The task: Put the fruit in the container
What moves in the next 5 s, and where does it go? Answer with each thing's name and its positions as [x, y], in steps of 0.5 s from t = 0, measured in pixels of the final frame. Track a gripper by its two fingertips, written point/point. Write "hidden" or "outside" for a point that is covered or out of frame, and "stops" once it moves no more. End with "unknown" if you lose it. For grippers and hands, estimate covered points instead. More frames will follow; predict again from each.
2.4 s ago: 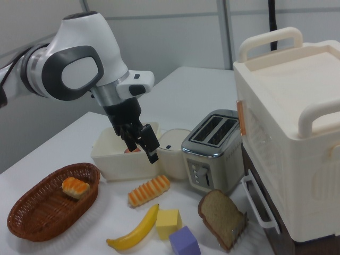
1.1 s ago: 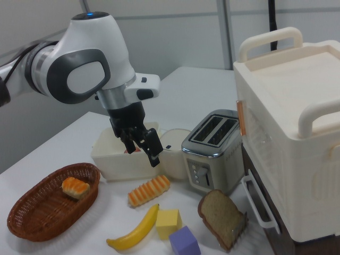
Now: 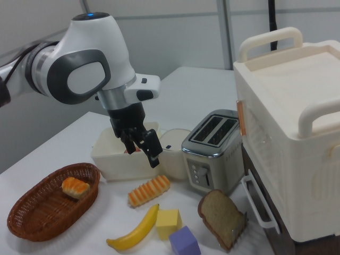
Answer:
yellow banana: [138, 233] [138, 233] [138, 233] [138, 233] [138, 233] [138, 233] [138, 233] [138, 233] [138, 233] [138, 228] [137, 214]
gripper: [155, 165]/[134, 153] [155, 168]/[134, 155] [137, 189]/[116, 177] [133, 202]/[115, 190] [133, 213]/[116, 199] [138, 231]/[122, 219] [142, 235]/[126, 223] [144, 236]/[128, 225] [145, 237]/[129, 226] [144, 238]/[134, 232] [143, 237]/[137, 233]

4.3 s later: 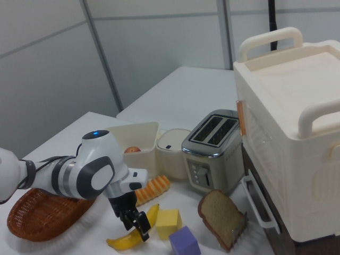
yellow banana: [138, 233] [137, 219] [136, 206] [133, 177] [126, 130] [127, 127] [127, 124] hidden hidden hidden hidden
gripper: [146, 238]/[131, 229] [142, 237]/[136, 233] [144, 224]/[137, 220] [138, 183]/[132, 180] [131, 134]/[125, 131] [129, 137]/[123, 134] [133, 129]/[127, 126] [138, 132]/[132, 130] [138, 137]/[131, 135] [141, 136]/[125, 130] [128, 132]/[115, 125]

